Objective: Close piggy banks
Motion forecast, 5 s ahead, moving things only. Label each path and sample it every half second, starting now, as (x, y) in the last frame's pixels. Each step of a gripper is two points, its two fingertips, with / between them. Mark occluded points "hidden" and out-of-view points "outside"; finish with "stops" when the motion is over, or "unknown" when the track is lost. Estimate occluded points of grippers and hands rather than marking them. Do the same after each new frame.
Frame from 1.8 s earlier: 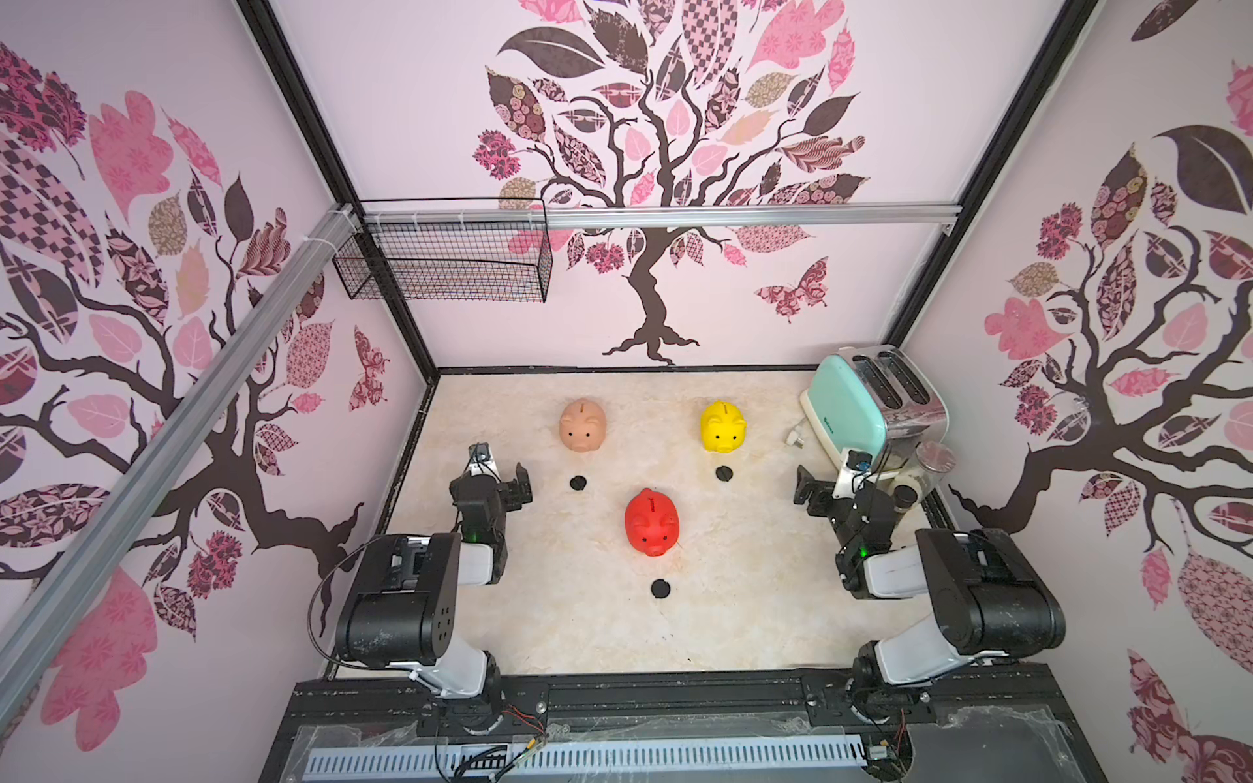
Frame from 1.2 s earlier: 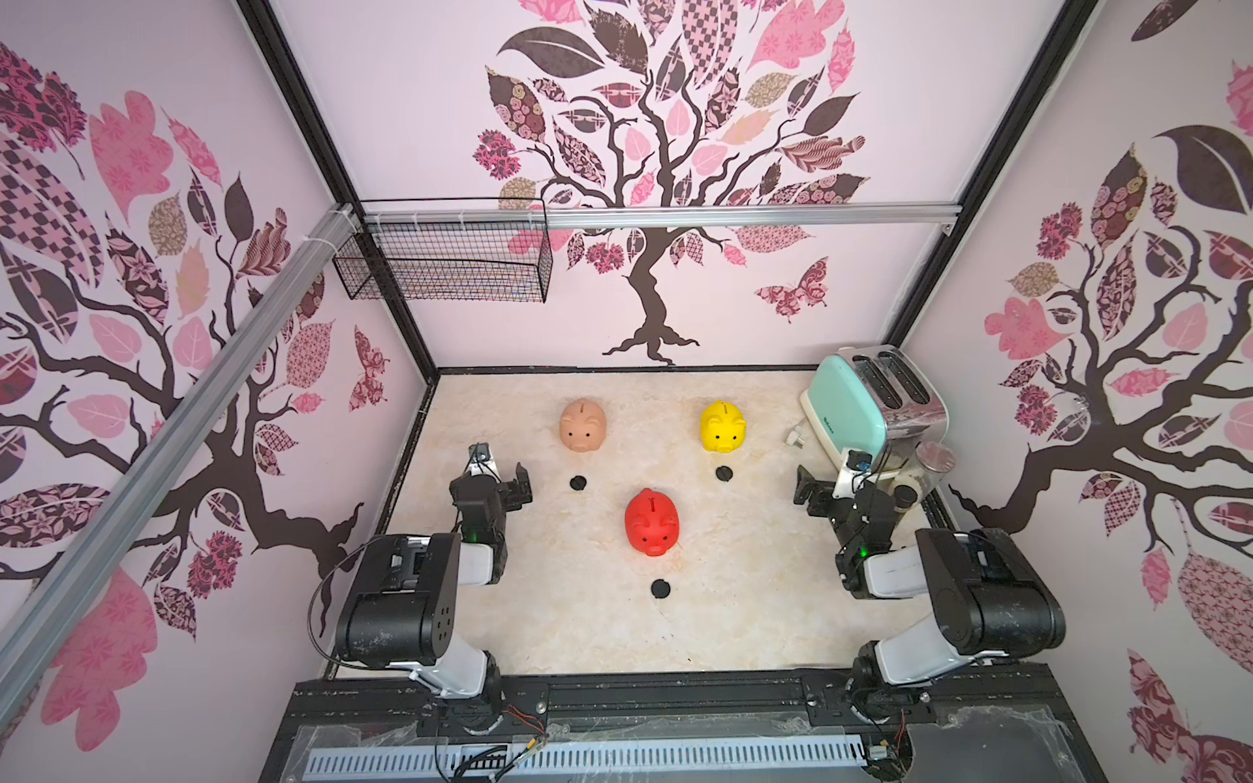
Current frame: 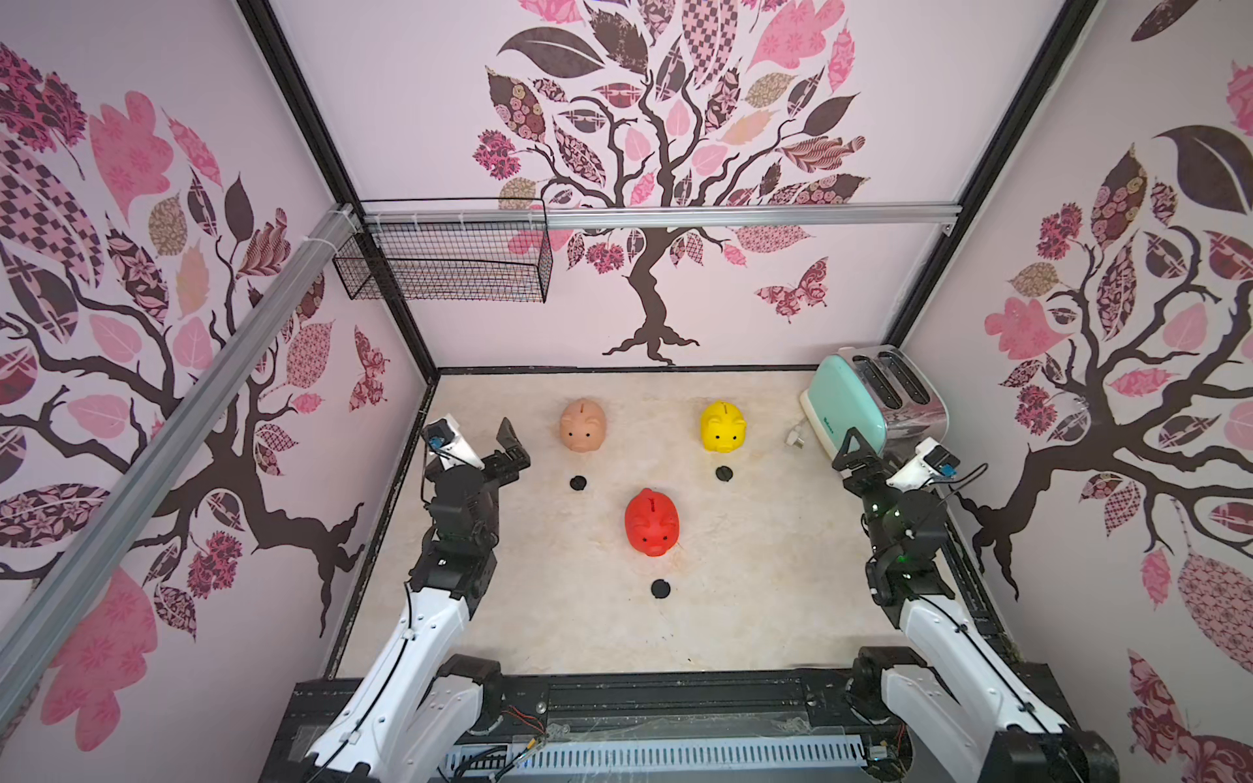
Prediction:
robot's left gripper: (458, 441)/(509, 421) (482, 425)/(521, 406) (524, 399)/(557, 386) (561, 399)/(592, 390) (549, 416)/(575, 407) (555, 416)/(576, 409) (559, 422)/(577, 416) (561, 419)/(574, 415) (559, 418)/(569, 413) (557, 416)/(566, 410) (550, 409)/(559, 403)
robot's right gripper: (850, 429)/(884, 452) (786, 474)/(813, 488) (778, 483)/(801, 492) stops

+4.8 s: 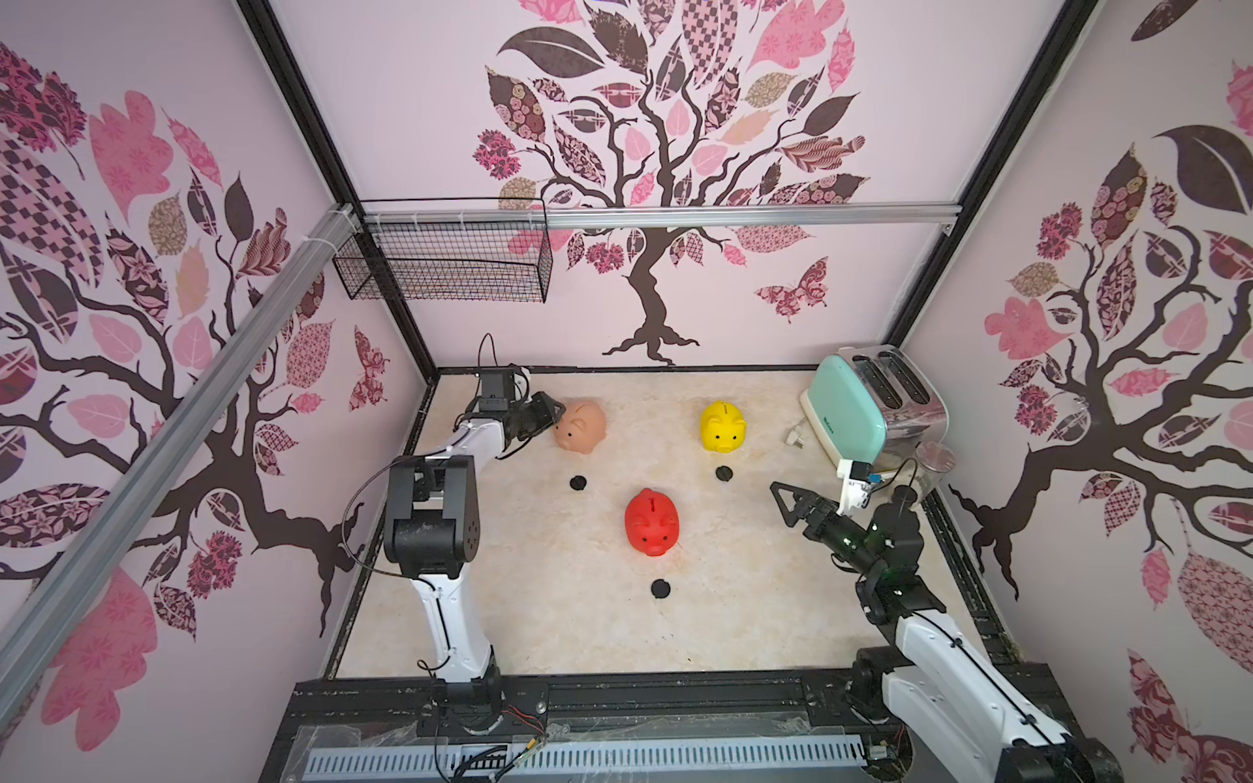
pink piggy bank: (580, 425) (564, 414) (548, 404) (538, 400) (536, 404) (535, 404) (541, 417) (550, 453) (555, 490) stops
robot's left gripper: (554, 413)/(562, 407) (541, 405)/(550, 397) (510, 390)/(528, 376) (508, 380)/(529, 368) (516, 364)/(539, 358) (521, 373)/(546, 368) (525, 393)/(549, 387) (527, 431)/(551, 420) (532, 467)/(556, 453) (516, 479)/(541, 462) (508, 483)/(531, 466)

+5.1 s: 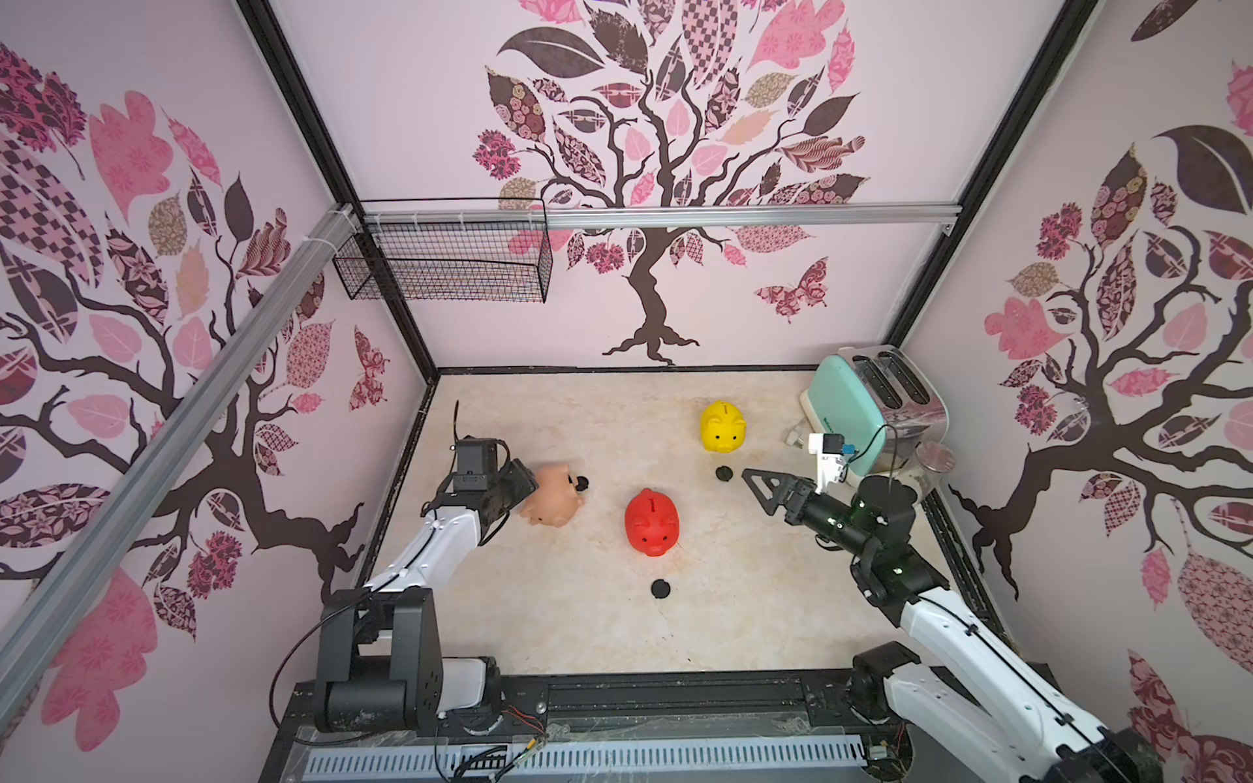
robot's right gripper: (745, 473)/(763, 476) (660, 451)/(682, 459) (615, 454)/(635, 461) (591, 477)/(611, 480) (581, 481)/(601, 483) (578, 488)/(595, 491) (570, 490)/(586, 493) (564, 492)/(580, 495) (559, 491)/(574, 494) (559, 497)/(574, 500) (553, 504)/(567, 506)

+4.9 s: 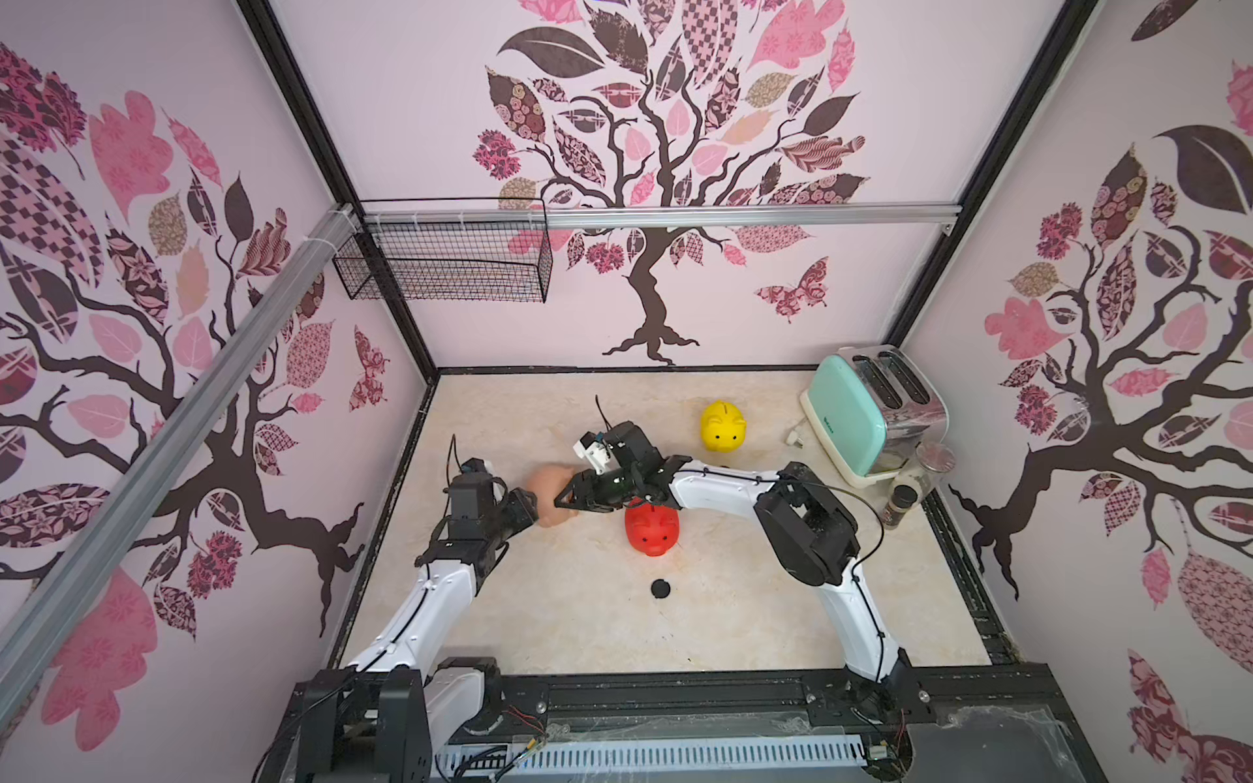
robot's left gripper: (519, 507)/(536, 496) (519, 508)/(536, 498) (512, 494)/(531, 483) stops
robot's right gripper: (554, 503)/(568, 505) (552, 500)/(566, 501) (559, 484)/(576, 484) (576, 447)/(594, 449) (572, 465)/(590, 469) (565, 469)/(583, 473) (563, 478)/(580, 482) (559, 481)/(577, 485) stops

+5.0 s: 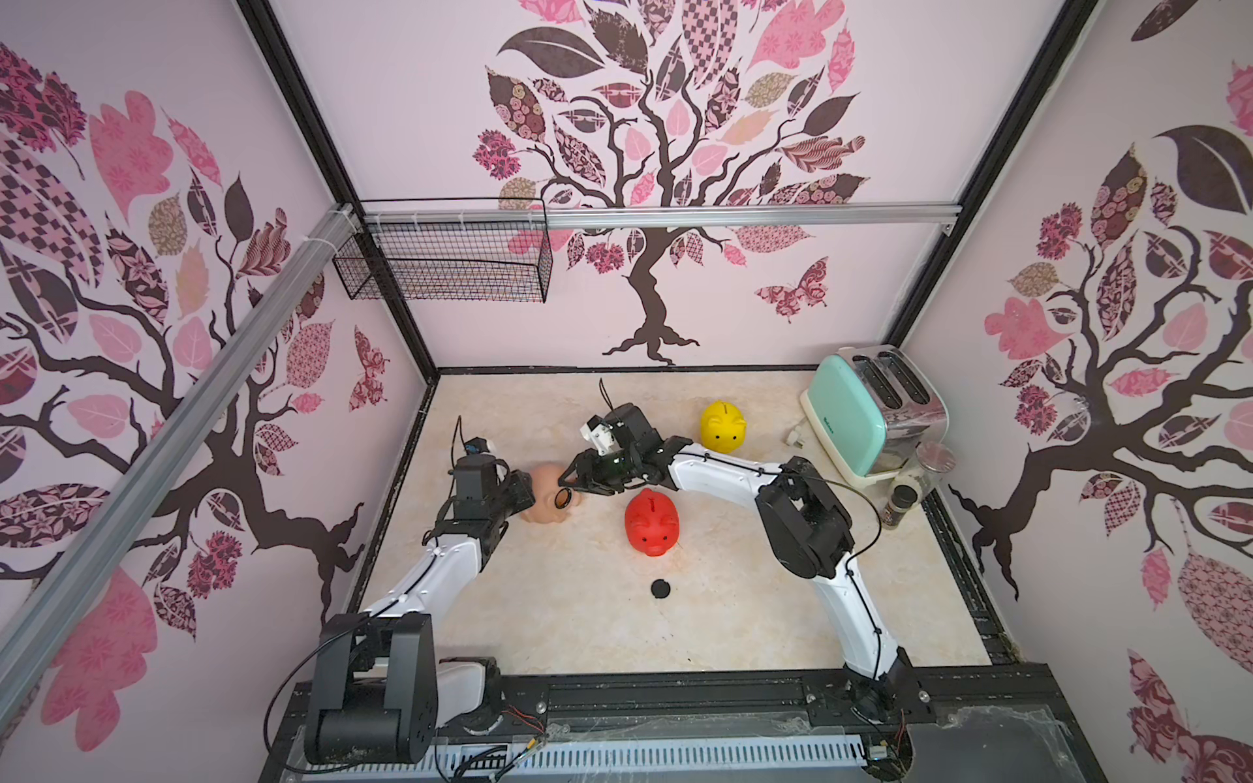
pink piggy bank: (548, 493) (544, 491) (542, 489) (582, 501) (572, 507) (587, 509) (587, 513) stops
robot's left gripper: (516, 486)/(532, 479) (516, 479)/(531, 473) (515, 474)/(529, 467) (528, 501)/(541, 494) (523, 507)/(538, 500) (504, 517)/(521, 505) (525, 534)/(538, 523) (538, 546)/(550, 536) (553, 549)/(565, 539) stops
robot's right gripper: (556, 482)/(570, 487) (554, 482)/(569, 486) (550, 472)/(564, 476) (532, 461)/(545, 465) (525, 452)/(539, 454) (548, 453)/(563, 452) (556, 461)/(571, 461) (558, 465)/(573, 466) (557, 473)/(572, 475) stops

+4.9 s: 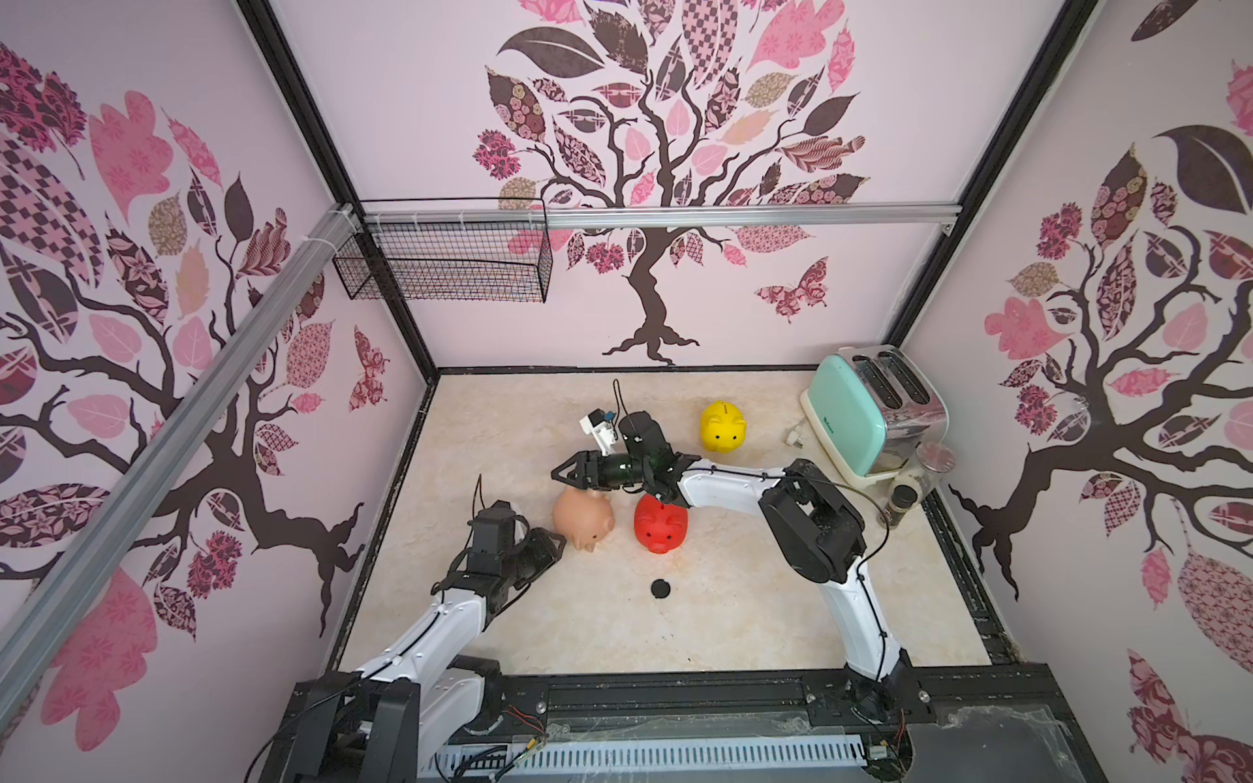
robot's left gripper: (555, 550)/(566, 540) (554, 551)/(565, 541) (554, 555)/(565, 545) (549, 552)/(561, 542) (530, 539)/(545, 527) (525, 463)/(542, 451) (575, 457)/(590, 450) (580, 464)/(594, 458) (584, 480)/(598, 474) (578, 494)/(593, 489) (560, 497)/(575, 491)
robot's right gripper: (550, 475)/(565, 477) (547, 476)/(564, 480) (536, 490)/(553, 496) (531, 498)/(549, 505) (538, 481)/(559, 483) (611, 515)/(633, 507) (620, 581)/(635, 574) (608, 587)/(626, 582) (595, 576)/(613, 570) stops

